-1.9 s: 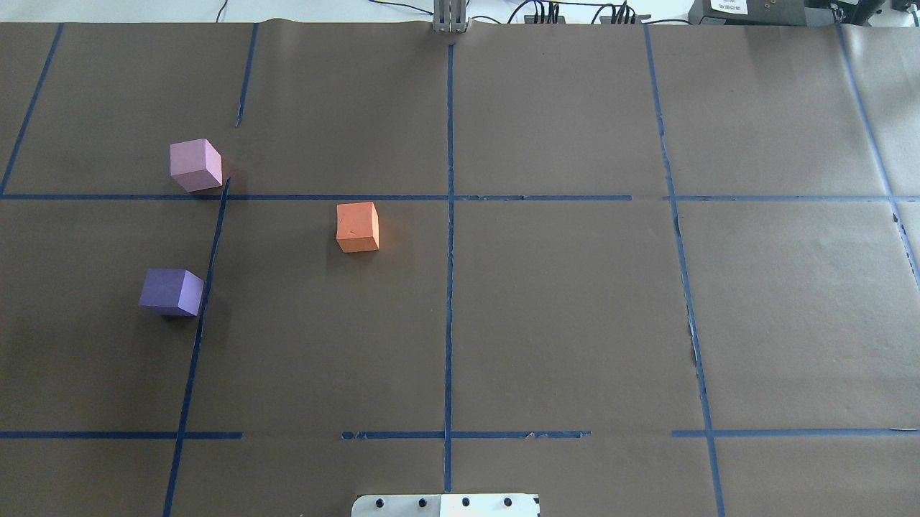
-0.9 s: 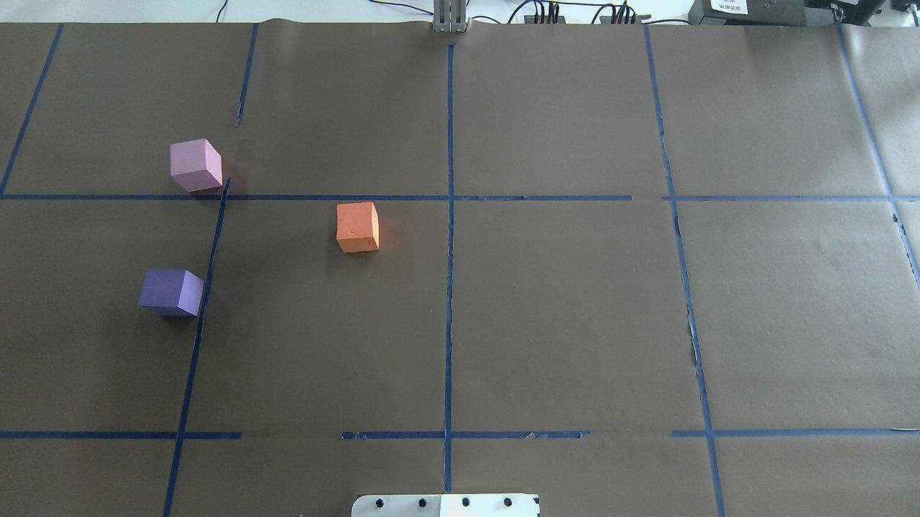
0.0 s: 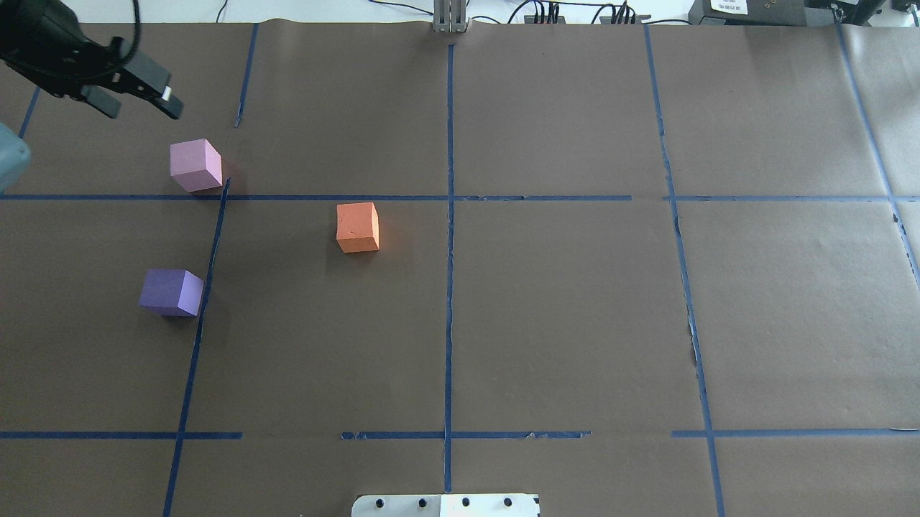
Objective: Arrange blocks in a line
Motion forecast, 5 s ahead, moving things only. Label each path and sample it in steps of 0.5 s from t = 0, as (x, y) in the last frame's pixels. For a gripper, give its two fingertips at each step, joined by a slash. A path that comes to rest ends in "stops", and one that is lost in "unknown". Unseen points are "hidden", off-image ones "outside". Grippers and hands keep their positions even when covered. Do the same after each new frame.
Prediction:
orange block: (358, 227) (358, 227) (358, 227) (358, 227) (358, 227) (358, 227) (358, 227) (357, 221) (337, 211) (294, 205) (248, 205)
robot's left gripper: (113, 112)/(171, 114) (258, 172)/(319, 169) (297, 195)/(356, 193) (322, 219)/(378, 213) (323, 218)/(377, 211) (325, 218)/(377, 212) (331, 234)/(382, 229) (342, 240)/(378, 237) (333, 218)/(366, 214) (275, 216)/(309, 212) (207, 198)/(239, 197)

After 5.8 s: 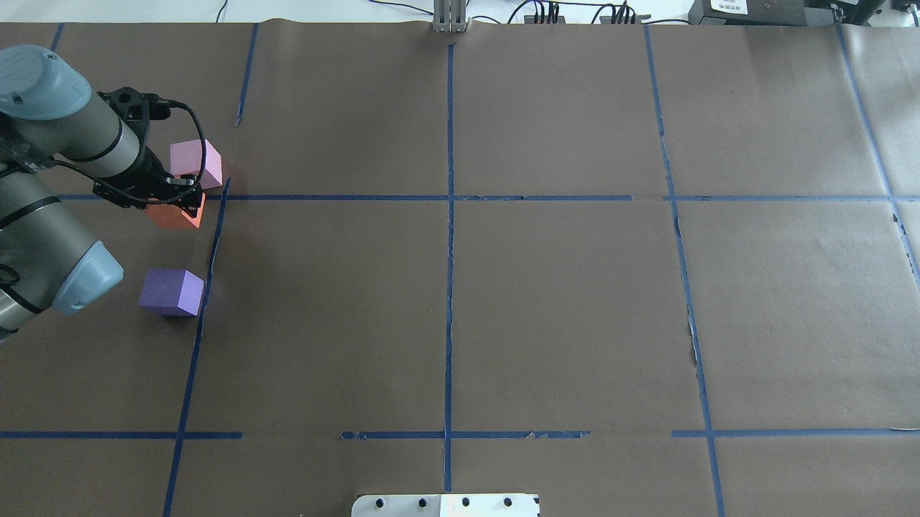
orange block: (174, 204) (175, 207) (177, 211) (178, 215) (181, 215) (186, 220) (191, 225) stops
robot's left gripper: (162, 215)/(194, 215) (162, 218)/(193, 218) (167, 225)/(197, 225) (166, 229)/(196, 228) (169, 228)/(199, 226) (172, 232)/(203, 231) (160, 229)/(212, 227) (160, 217)/(213, 218) (80, 148)/(138, 159) outside outside

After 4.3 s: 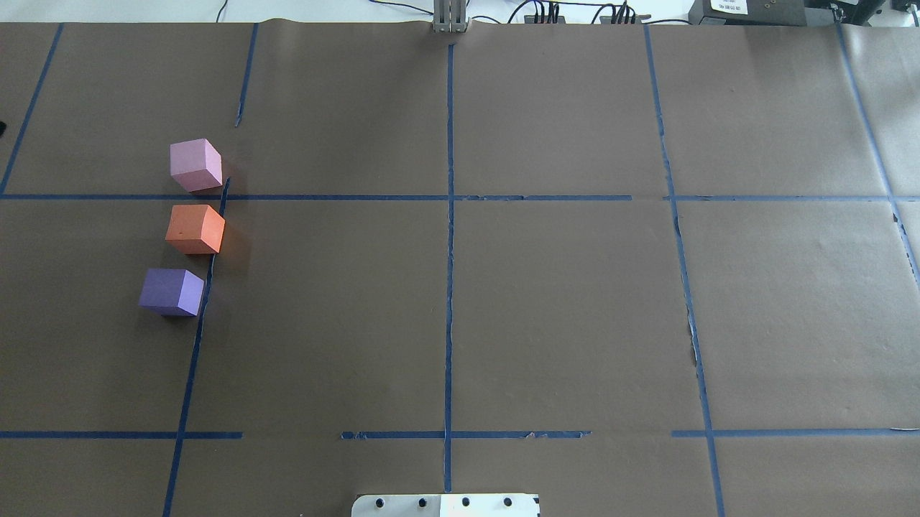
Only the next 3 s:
robot's left gripper: outside/(7, 135) outside outside outside stops

